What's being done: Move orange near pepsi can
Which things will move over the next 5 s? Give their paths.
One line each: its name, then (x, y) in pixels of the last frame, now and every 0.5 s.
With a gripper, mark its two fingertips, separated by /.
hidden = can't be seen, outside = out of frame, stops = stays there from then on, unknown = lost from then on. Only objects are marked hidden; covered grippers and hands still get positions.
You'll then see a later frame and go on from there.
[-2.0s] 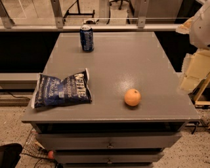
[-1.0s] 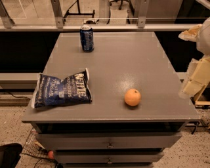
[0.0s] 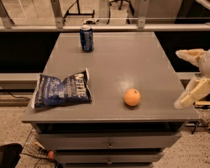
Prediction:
robot gripper: (177, 53)/(176, 106) (173, 61)/(172, 112) (168, 66)/(165, 115) (163, 66)/(161, 114) (151, 68)/(150, 114) (141, 70)/(141, 115) (135, 72)/(137, 119) (131, 79)/(133, 113) (130, 83)/(131, 109) (129, 86)/(130, 106) (128, 88)/(129, 104)

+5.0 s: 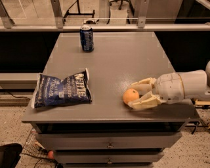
orange: (131, 97) (131, 89) (131, 72) (127, 56) (124, 40) (120, 40) (116, 44) (112, 42) (109, 41) (108, 44) (105, 46)
robot gripper: (128, 88)/(129, 104) (128, 80)/(129, 96) (127, 63)/(129, 78) (125, 48)/(125, 62) (122, 32)/(122, 45) (118, 33)/(117, 45) (115, 38)/(112, 49) (111, 36)/(108, 46) (109, 35)/(106, 45) (107, 38)/(104, 48) (105, 41)/(101, 50)

